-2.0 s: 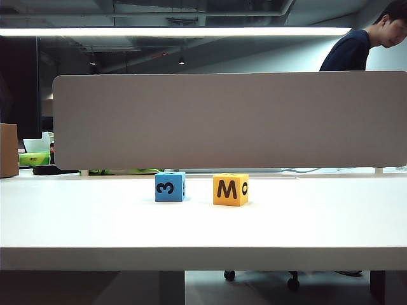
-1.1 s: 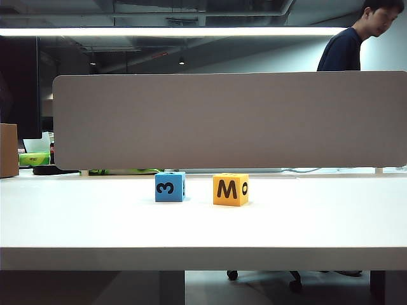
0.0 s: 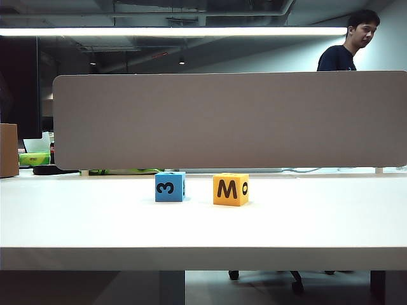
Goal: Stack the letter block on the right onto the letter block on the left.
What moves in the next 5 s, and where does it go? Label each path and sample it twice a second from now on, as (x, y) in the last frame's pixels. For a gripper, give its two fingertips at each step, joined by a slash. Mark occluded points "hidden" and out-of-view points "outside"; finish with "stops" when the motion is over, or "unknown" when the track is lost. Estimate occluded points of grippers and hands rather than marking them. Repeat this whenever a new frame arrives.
yellow letter block: (231, 189) (231, 189) (231, 189) (231, 189) (231, 189) (231, 189) (231, 189) (231, 189) (230, 189) (224, 163) (201, 137)
robot's right gripper: outside outside (327, 13)/(347, 24) (294, 75)/(311, 76) (269, 117)/(291, 116) (245, 141)/(276, 140) (215, 169)/(244, 170) (218, 179)/(242, 173) (220, 186)/(238, 181) (216, 165)/(233, 161) (162, 116)/(182, 115)

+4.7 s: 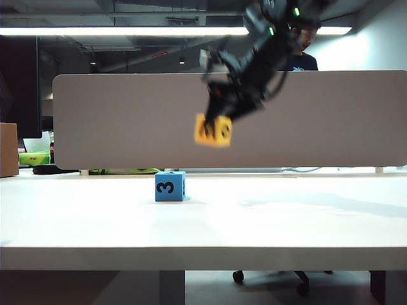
yellow letter block: (213, 130) (193, 141) (175, 152) (173, 157) (173, 158) stops
robot's right gripper: (204, 125)/(222, 125) (157, 134)/(178, 130) (165, 146)/(185, 142) (161, 147)/(184, 144) (161, 144)/(187, 140) (163, 140)/(189, 136) (184, 64)/(185, 64) outside outside outside outside

